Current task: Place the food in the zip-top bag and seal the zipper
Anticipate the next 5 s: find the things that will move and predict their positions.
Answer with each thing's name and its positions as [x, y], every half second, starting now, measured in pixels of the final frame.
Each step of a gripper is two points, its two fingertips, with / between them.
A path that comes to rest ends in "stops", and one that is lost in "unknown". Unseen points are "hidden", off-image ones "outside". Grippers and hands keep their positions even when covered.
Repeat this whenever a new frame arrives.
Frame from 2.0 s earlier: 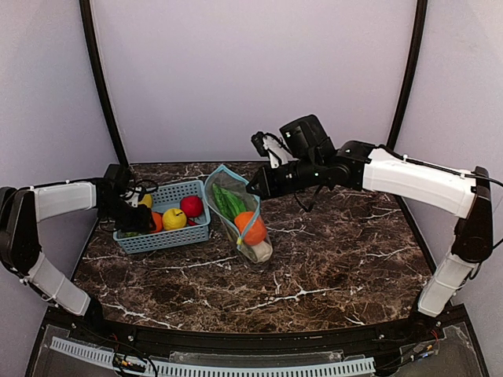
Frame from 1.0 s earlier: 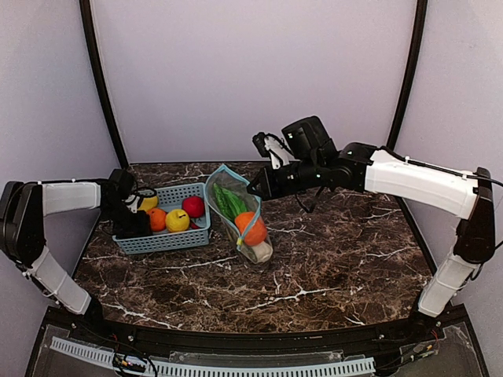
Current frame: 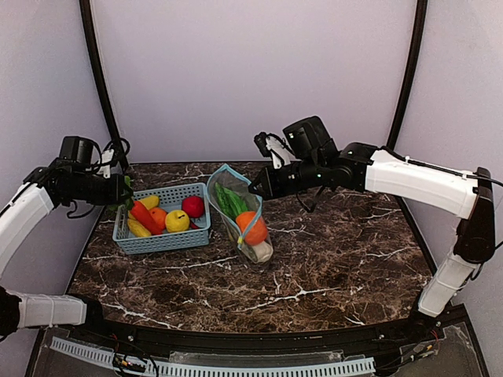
orange carrot with green leaves: [143, 216] [163, 172] [200, 153] [208, 158] [218, 169] [226, 180] [233, 191] [241, 202] [248, 210] stops
left gripper: [131, 195]/[131, 191] [150, 146]/[150, 142] [182, 124]/[182, 120] [191, 129]/[191, 125] [202, 140]/[202, 136] [211, 153]/[211, 149] [220, 168]/[220, 164] [232, 183]/[232, 179] [241, 194]/[242, 189] [239, 190]/[239, 181] [237, 191]/[237, 187]

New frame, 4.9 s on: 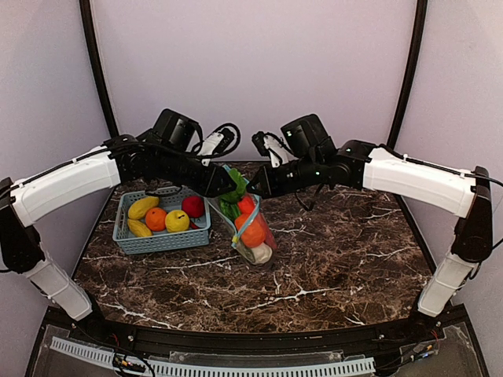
orange carrot with green leaves: [248, 207] [253, 214] [251, 211] [249, 209] [247, 205] [243, 196] [246, 197] [243, 197] stops
left gripper: [236, 188]/[236, 185] [245, 206]/[247, 200] [237, 189]/[238, 184] [214, 195]/[214, 189] [220, 196]/[220, 192] [222, 189]/[222, 186] [226, 201]/[226, 198] [221, 197]/[221, 194] [220, 197]/[220, 194] stops
right gripper: [247, 189]/[247, 186] [247, 189]/[247, 186] [248, 189]/[248, 186] [248, 188]/[248, 185] [249, 185]/[249, 182] [249, 176]/[249, 173] [249, 165]/[249, 162] [240, 171]/[240, 167] [224, 190]/[224, 186] [222, 191]/[222, 187] [222, 195]/[221, 190]

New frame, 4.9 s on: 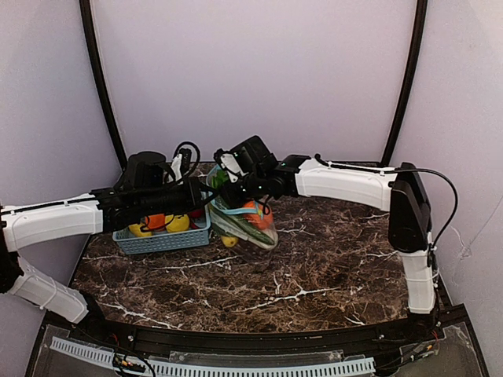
orange carrot with green leaves: [240, 200] [239, 198] [239, 198] [239, 198] [239, 198] [239, 200] [242, 206] [246, 213] [249, 219] stops
clear zip-top bag with blue zipper: [241, 210] [240, 209] [240, 209] [240, 209] [240, 209] [239, 211] [241, 220] [245, 229] [248, 238] stops
left gripper: [218, 194]/[218, 191] [216, 192]/[216, 190] [216, 192]/[216, 189] [216, 192]/[216, 189] [216, 192]/[216, 189] [219, 192]/[219, 189] [236, 202]/[236, 196] [257, 215]/[259, 205] [276, 228]/[278, 214] [274, 230]/[276, 219] [276, 230]/[277, 226]
right gripper: [220, 196]/[219, 192] [234, 187]/[234, 182] [261, 212]/[261, 208] [257, 225]/[257, 221] [255, 225]/[255, 221] [255, 227]/[255, 224] [261, 231]/[261, 228] [268, 234]/[268, 231] [273, 236]/[273, 233] stops

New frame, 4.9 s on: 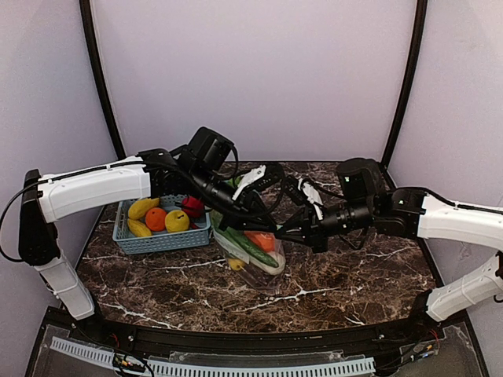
orange carrot with green leaves: [248, 220] [245, 222] [242, 223] [239, 222] [230, 227] [224, 232] [221, 235] [221, 236] [220, 235] [223, 232] [229, 231]
clear zip-top bag with blue zipper: [248, 239] [248, 240] [248, 241] [248, 240] [242, 240] [236, 247] [232, 250] [231, 251] [230, 249] [234, 245] [241, 242]
left gripper: [276, 230]/[277, 226] [278, 226]/[279, 222] [279, 222]/[279, 219] [275, 218]/[275, 215] [264, 216]/[264, 213] [252, 220]/[252, 217] [248, 222]/[248, 219] [248, 222]/[248, 219] [248, 219]/[248, 216] [244, 214]/[244, 211] [236, 213]/[236, 209]
right gripper: [275, 236]/[275, 232] [278, 231]/[278, 228] [281, 227]/[281, 224] [282, 223]/[282, 220] [284, 219]/[284, 216] [282, 222]/[289, 207] [269, 223]/[277, 206] [257, 223]/[260, 213] [257, 218]/[258, 213] [267, 210]/[267, 207] [279, 206]/[279, 203]

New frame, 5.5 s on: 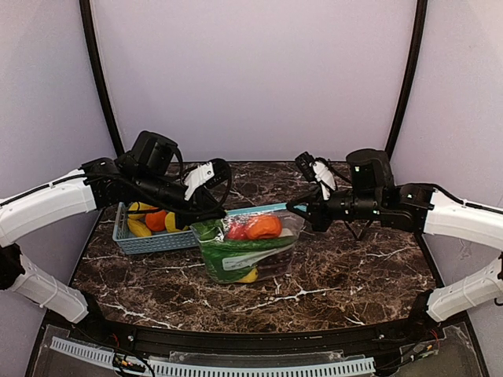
orange carrot with green leaves: [235, 232] [237, 238] [238, 241] [239, 243] [240, 245] [242, 247] [244, 248] [244, 249] [245, 250] stops
clear zip-top bag with blue zipper: [247, 243] [247, 251] [248, 256] [248, 256] [248, 257] [250, 258] [251, 259] [251, 259] [252, 260] stops
left gripper: [226, 215]/[226, 212] [228, 224]/[228, 221] [231, 230]/[231, 227] [228, 229]/[230, 225] [216, 213]/[219, 208] [199, 220]/[200, 215] [190, 234]/[190, 229] [195, 236]/[195, 232] [199, 238]/[199, 235] stops
right gripper: [286, 207]/[286, 204] [263, 219]/[266, 207] [246, 229]/[250, 215] [242, 234]/[244, 227] [243, 235]/[243, 232] [245, 237]/[245, 234] [246, 237]/[247, 234] [246, 238]/[247, 235] [240, 230]/[248, 214] [229, 233]/[236, 219] [222, 233]/[231, 216]

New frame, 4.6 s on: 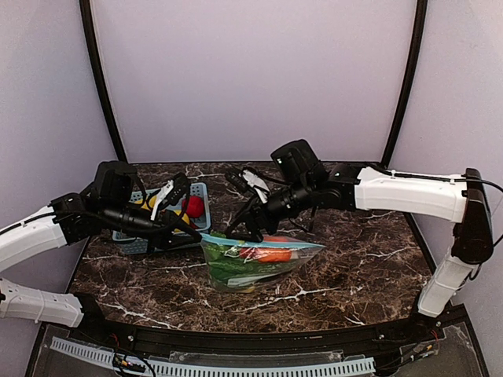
right gripper: [226, 235]/[231, 224] [221, 232]/[231, 214] [218, 237]/[227, 219] [216, 243]/[223, 225] [218, 247]/[222, 238] [225, 235]/[233, 215] [222, 239]/[229, 218] [216, 237]/[223, 216] [212, 239]/[218, 221] [212, 243]/[213, 230] [213, 242]/[215, 234]

